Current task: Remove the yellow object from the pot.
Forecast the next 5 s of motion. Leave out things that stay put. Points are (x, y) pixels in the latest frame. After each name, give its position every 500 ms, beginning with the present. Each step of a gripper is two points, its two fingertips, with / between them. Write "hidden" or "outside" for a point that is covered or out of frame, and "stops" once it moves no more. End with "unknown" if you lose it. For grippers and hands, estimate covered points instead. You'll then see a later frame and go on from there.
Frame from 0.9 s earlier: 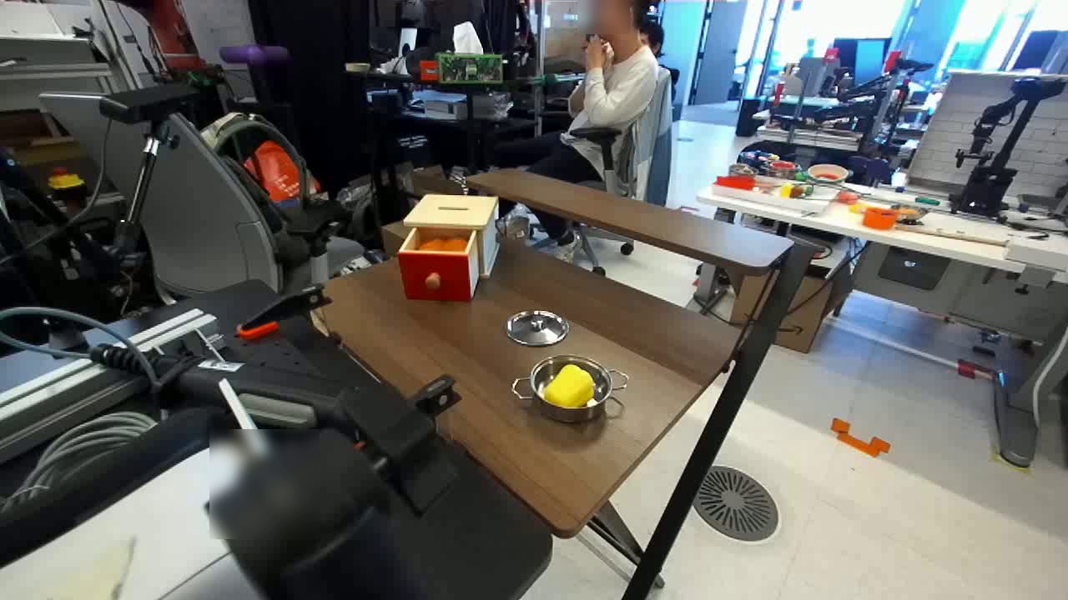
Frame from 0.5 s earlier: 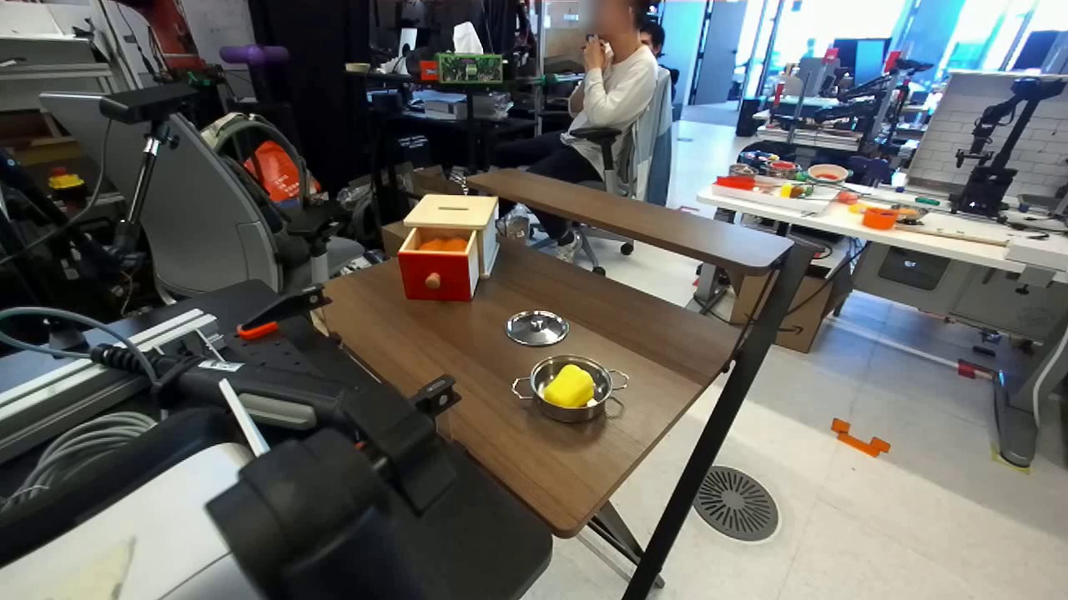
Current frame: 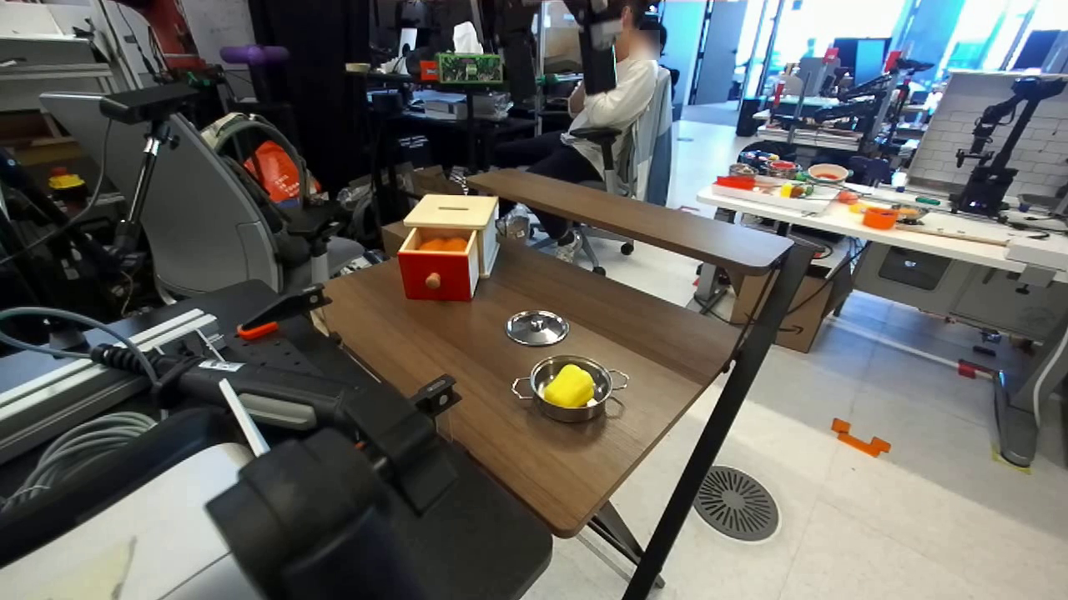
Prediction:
yellow toy bell pepper: (569, 387) (569, 387) (569, 387) (569, 387) (568, 387) (568, 388) (578, 391) (587, 392) (607, 347) (613, 327) (612, 325)
small steel pot with two handles: (571, 388) (571, 388) (571, 388) (571, 388) (571, 388) (571, 388) (582, 394) (590, 397) stops
gripper: (601, 90)/(530, 97) (598, 246)/(538, 226) (589, 332)/(538, 303) (596, 374)/(548, 344) (595, 392)/(548, 363) (592, 403)/(549, 374) (585, 403)/(564, 388) (585, 401)/(567, 388) (606, 359)/(586, 346) (616, 317)/(598, 305) (611, 332)/(595, 320)

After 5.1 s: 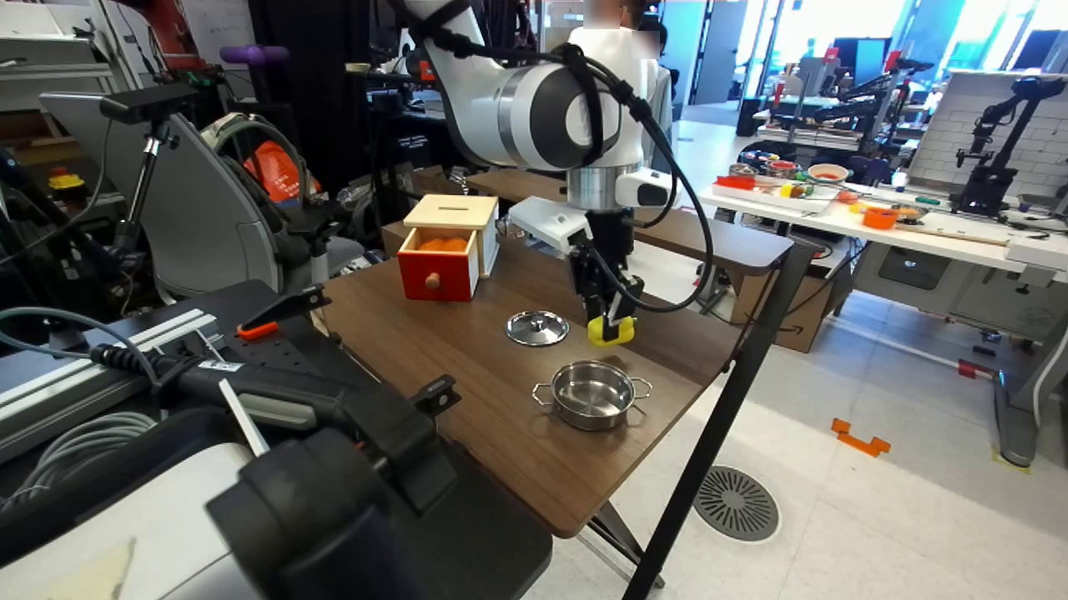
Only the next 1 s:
gripper: (610, 338)/(595, 327) (619, 342)/(593, 324) (623, 312)/(587, 289)

